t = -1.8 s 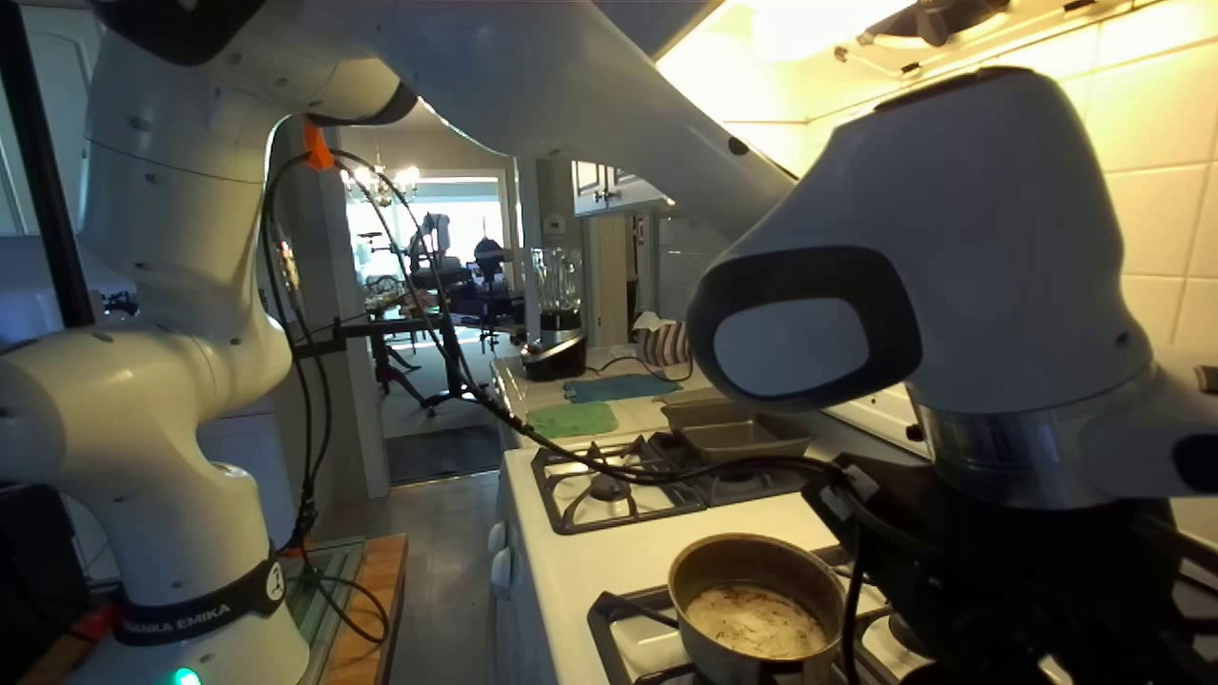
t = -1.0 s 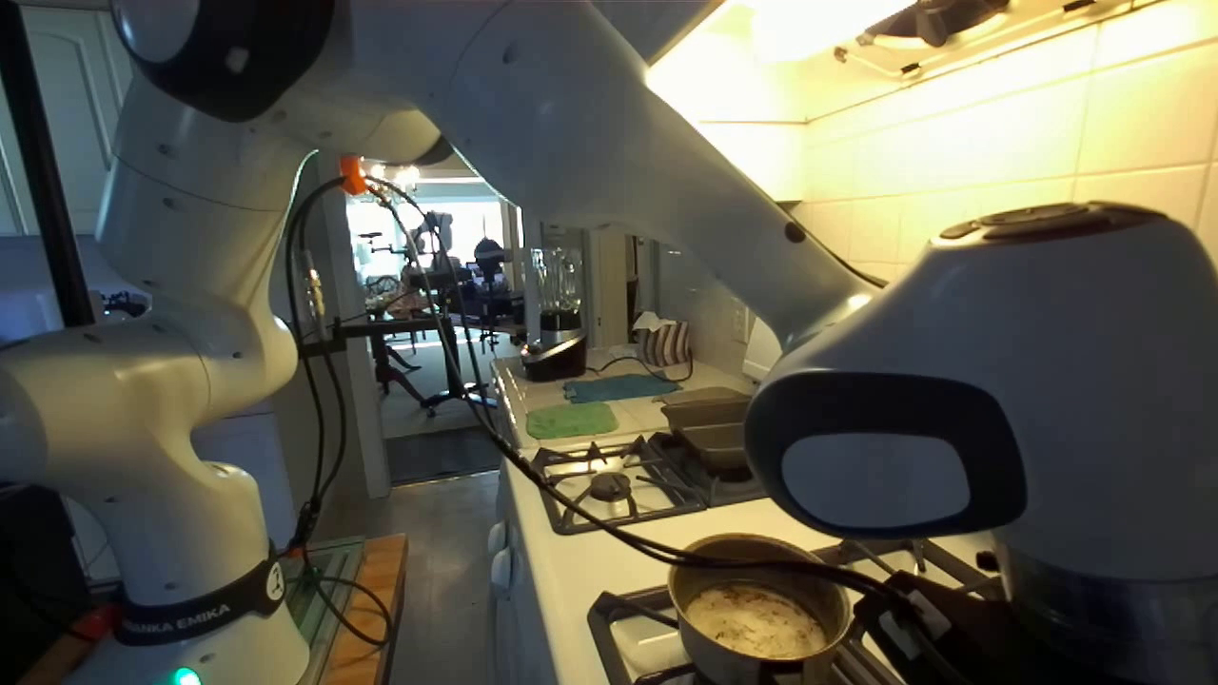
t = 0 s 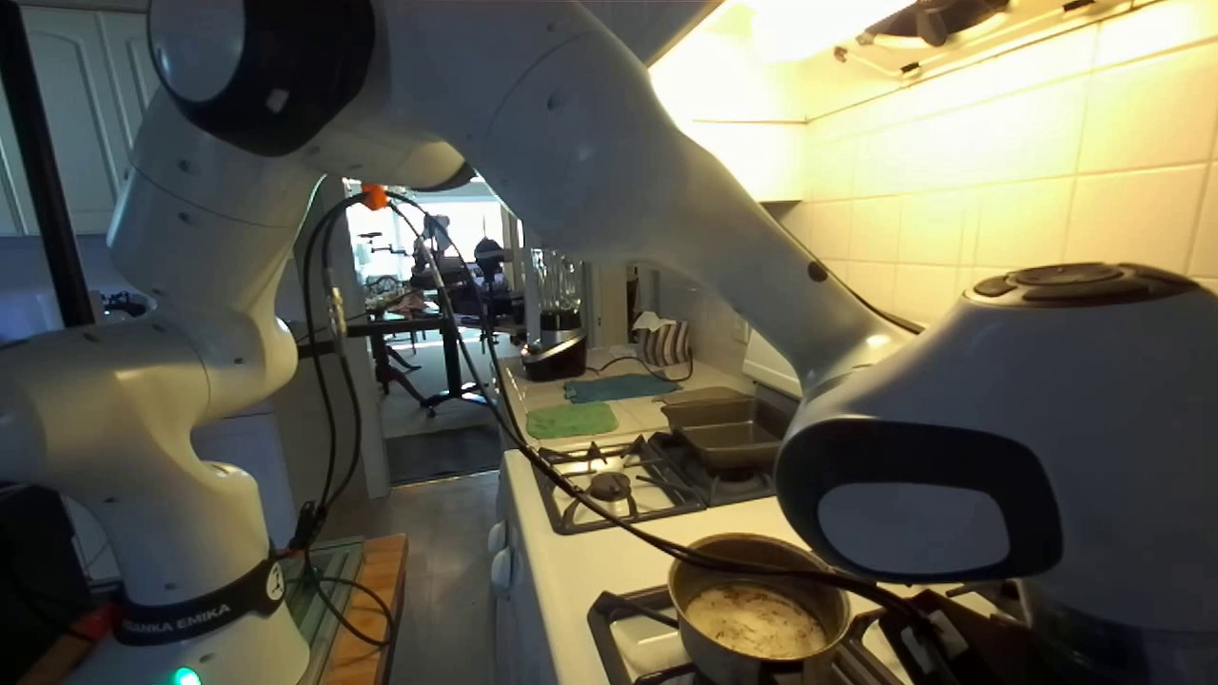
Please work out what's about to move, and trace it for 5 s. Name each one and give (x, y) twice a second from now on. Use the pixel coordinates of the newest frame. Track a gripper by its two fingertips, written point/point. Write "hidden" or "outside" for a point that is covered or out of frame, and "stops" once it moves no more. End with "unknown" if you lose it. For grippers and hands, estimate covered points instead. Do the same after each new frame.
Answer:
gripper: outside outside outside outside/(928, 671) outside/(844, 647) outside/(865, 651) outside/(865, 675) outside/(851, 679) outside outside outside

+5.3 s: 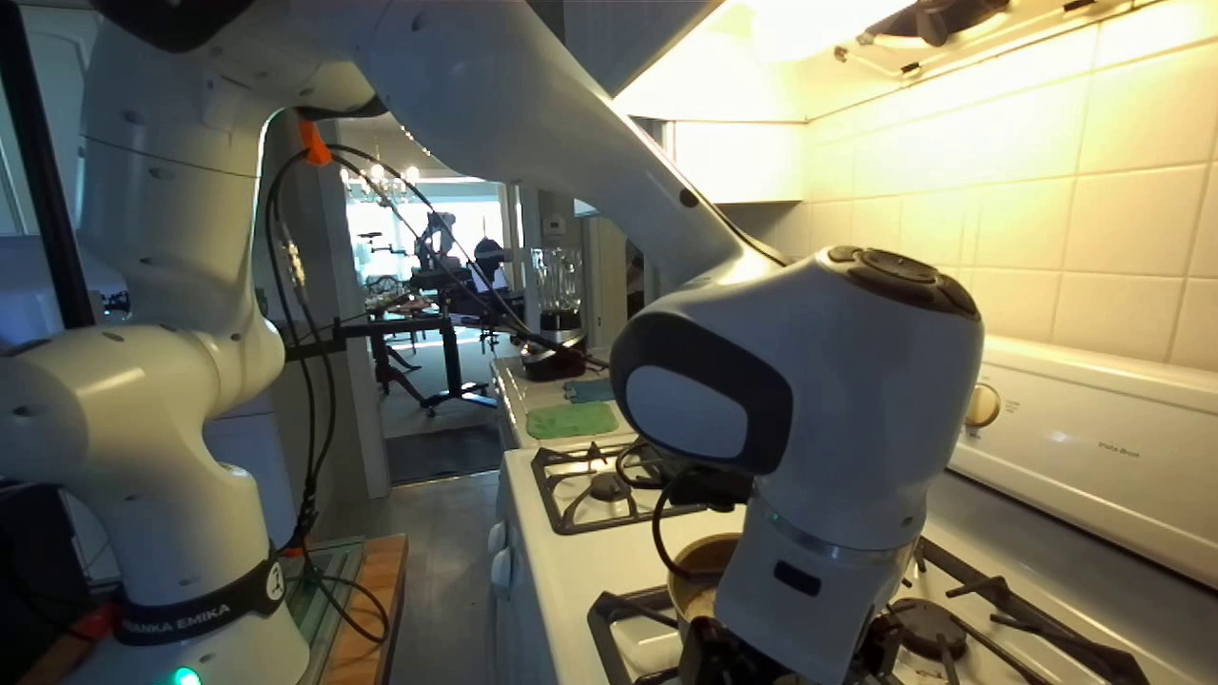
saucepan with black handle: (761, 618) (761, 615) (764, 613) (785, 614) (813, 612) (835, 611) (859, 610) (883, 606) (904, 601) (916, 594) (923, 588)
gripper: outside outside outside outside outside outside outside outside outside/(974, 683) (941, 670)/(981, 667) (946, 661)/(984, 658)

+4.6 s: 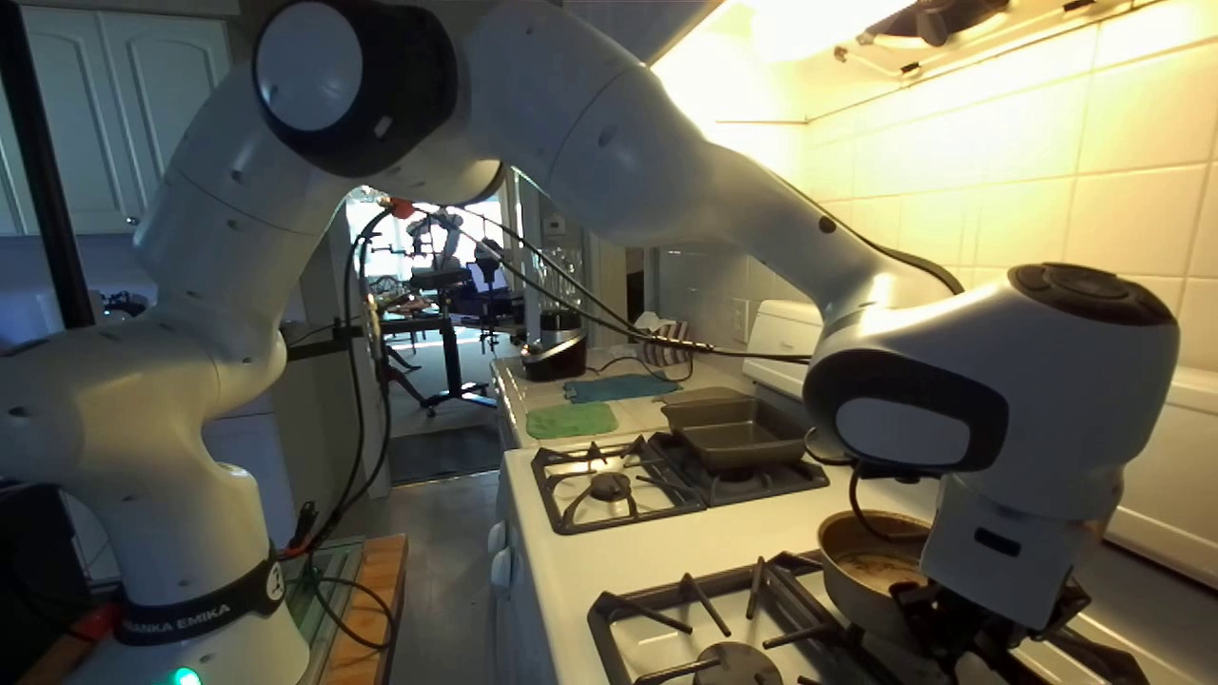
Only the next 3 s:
gripper: (941, 668)/(981, 665) (944, 660)/(990, 656) (924, 647)/(1022, 637) (910, 608)/(998, 579) (859, 583)/(913, 533) (801, 577)/(825, 518) (773, 581)/(766, 516)

